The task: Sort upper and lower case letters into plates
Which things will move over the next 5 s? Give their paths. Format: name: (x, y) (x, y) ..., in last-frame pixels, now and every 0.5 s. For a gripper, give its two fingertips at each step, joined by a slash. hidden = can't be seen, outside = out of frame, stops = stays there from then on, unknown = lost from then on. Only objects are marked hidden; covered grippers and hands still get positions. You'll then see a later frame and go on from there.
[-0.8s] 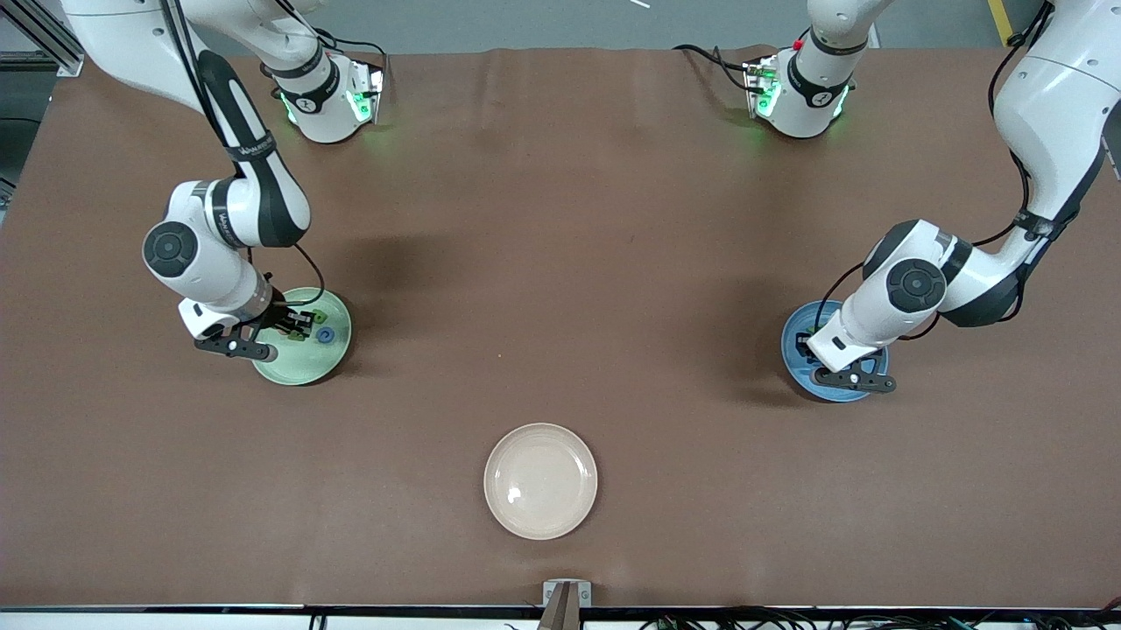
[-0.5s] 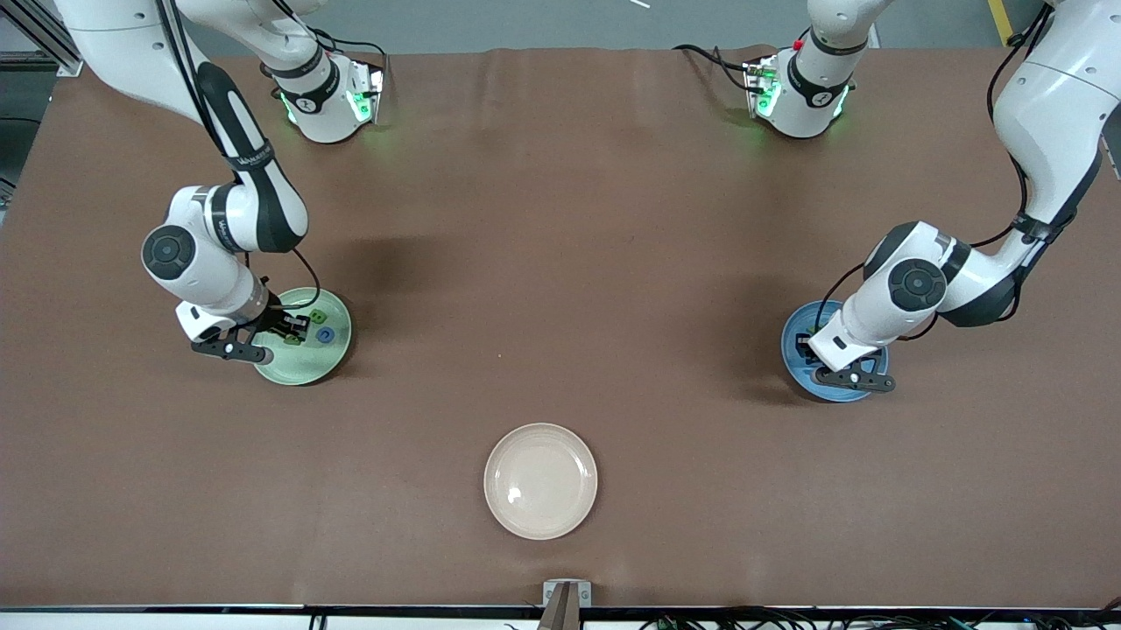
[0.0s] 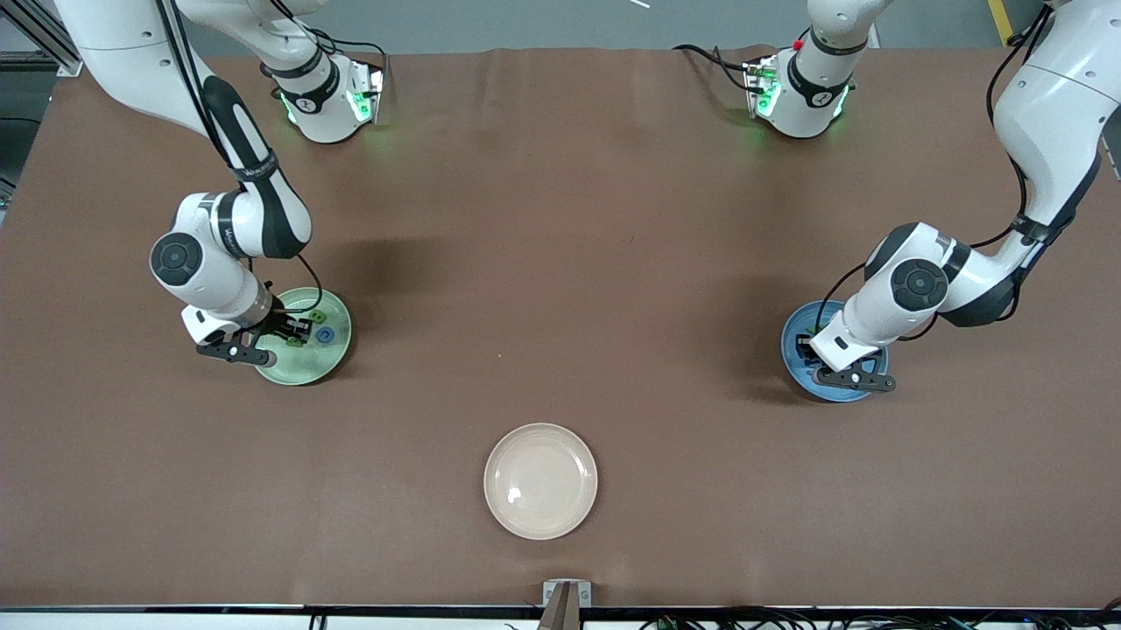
robot's left gripper: (809, 361)/(824, 364) (801, 357)/(848, 363) (836, 330)/(892, 335) (860, 318)/(920, 322) (860, 316)/(918, 322) (888, 316)/(946, 325) (915, 312)/(976, 318) (913, 313)/(975, 316) (922, 313)/(983, 312) (930, 312)/(990, 309) (946, 299)/(1011, 297)
robot's right gripper: (287, 336)/(305, 339) (272, 333)/(314, 340) (255, 335)/(301, 338) (179, 333)/(232, 333) (109, 317)/(172, 317) (70, 307)/(137, 309) (77, 294)/(142, 296) (67, 265)/(133, 266) (58, 237)/(125, 236) (50, 223)/(118, 222) (51, 222)/(120, 220)

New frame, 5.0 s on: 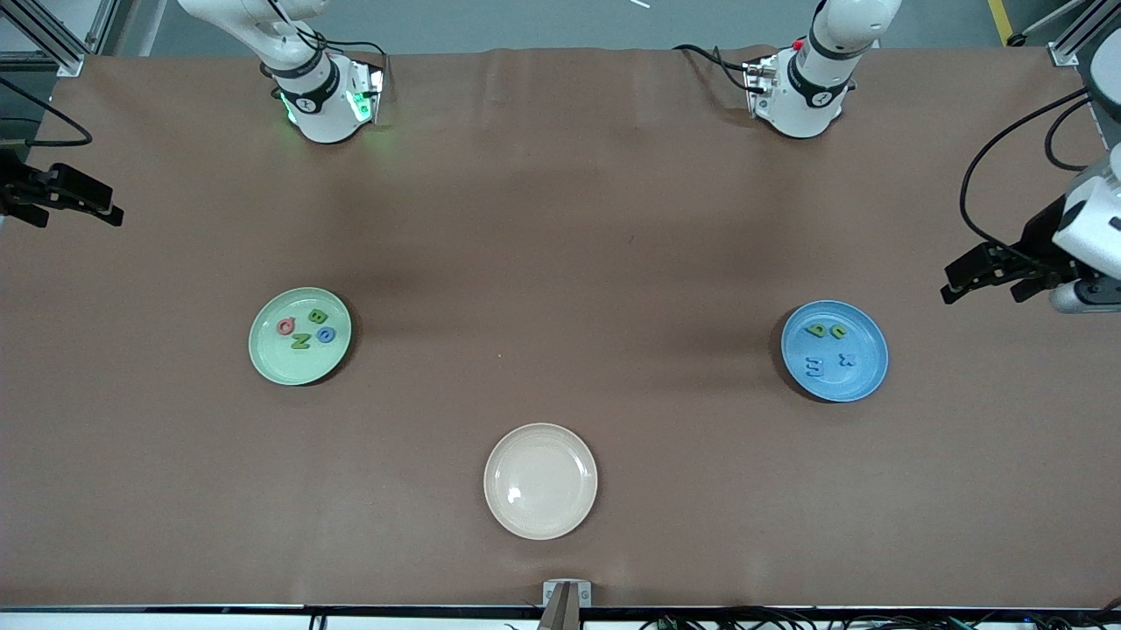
robot's left gripper: (946, 299)/(1010, 297) (974, 279)/(1044, 278) (993, 273)/(1063, 270) (992, 273)/(1062, 270) (986, 275)/(1056, 272) (970, 277)/(1041, 274) (969, 273)/(1040, 270) (970, 273)/(1041, 270) (974, 273)/(1046, 270) (979, 272)/(1052, 269) (984, 272)/(1058, 269)

